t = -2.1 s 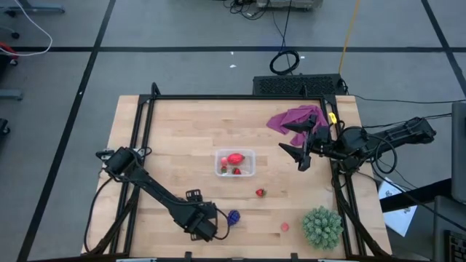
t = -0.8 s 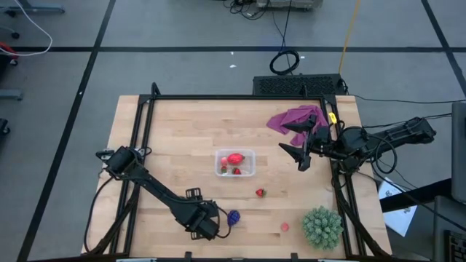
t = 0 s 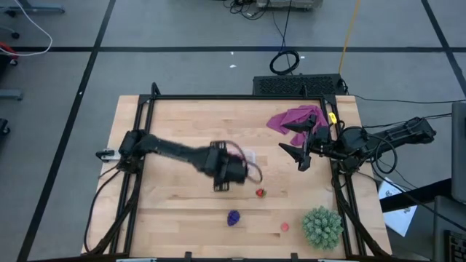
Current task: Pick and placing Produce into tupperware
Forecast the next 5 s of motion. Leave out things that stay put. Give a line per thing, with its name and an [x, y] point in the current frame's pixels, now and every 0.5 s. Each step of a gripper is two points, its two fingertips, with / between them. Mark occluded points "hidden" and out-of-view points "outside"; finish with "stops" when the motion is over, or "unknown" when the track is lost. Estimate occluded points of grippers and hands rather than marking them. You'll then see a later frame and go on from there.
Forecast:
robot's left gripper: [222, 156]/[224, 171] [226, 149]/[228, 163] [224, 160]/[225, 175] [228, 189]/[228, 205] [233, 202]/[234, 218] [233, 202]/[237, 217] [231, 206]/[236, 220] [232, 212]/[237, 226] [232, 211]/[237, 225] [233, 212]/[237, 223] [235, 213]/[239, 224]

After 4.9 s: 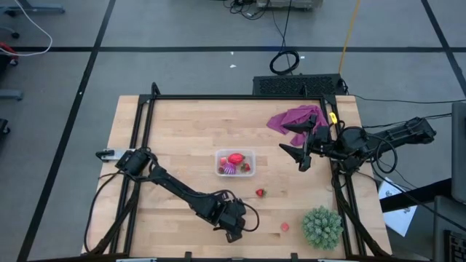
robot's left gripper: [235, 213]/[238, 224] [234, 203]/[236, 215] [232, 157]/[234, 169] [233, 149]/[234, 160] [236, 155]/[238, 166] [242, 158]/[243, 169] [244, 161]/[245, 171] stops

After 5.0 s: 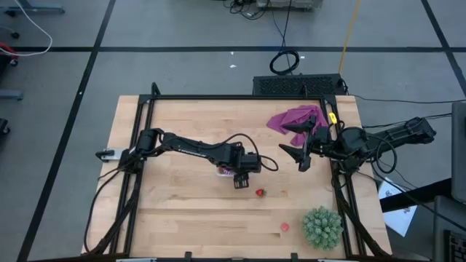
robot's left gripper: [242, 160]/[244, 173] [245, 155]/[246, 169] [223, 142]/[227, 159] [192, 147]/[198, 163] [176, 143]/[183, 157] stops
robot's right gripper: [279, 144]/[283, 127] [279, 144]/[283, 127] [279, 151]/[280, 133] [271, 173]/[270, 153] [264, 174]/[265, 152] [261, 182]/[262, 162] [264, 190]/[266, 173] [261, 190]/[264, 174] [262, 190]/[266, 175] [262, 190]/[266, 176] [261, 197]/[264, 183]

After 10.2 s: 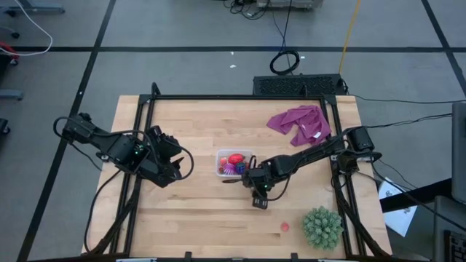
robot's right gripper: [255, 198]/[256, 191] [244, 188]/[245, 181] [243, 170]/[244, 163] [245, 169]/[246, 162] [245, 169]/[246, 162] [244, 169]/[245, 161] [242, 169]/[243, 159] [256, 179]/[256, 169] [274, 217]/[275, 205] [281, 231]/[283, 219] [282, 234]/[285, 223]

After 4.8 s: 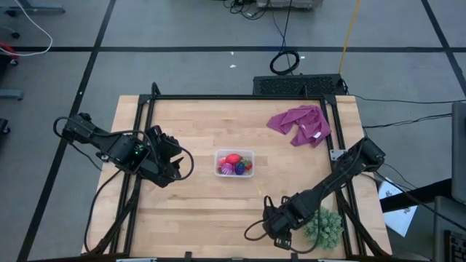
robot's right gripper: [280, 234]/[283, 223] [285, 232]/[287, 221] [286, 230]/[289, 220] [284, 229]/[287, 219] [284, 229]/[287, 219] [285, 228]/[287, 219] [285, 226]/[287, 221] [284, 225]/[286, 220] [280, 219]/[282, 214] [254, 195]/[254, 190] [236, 156]/[236, 150]

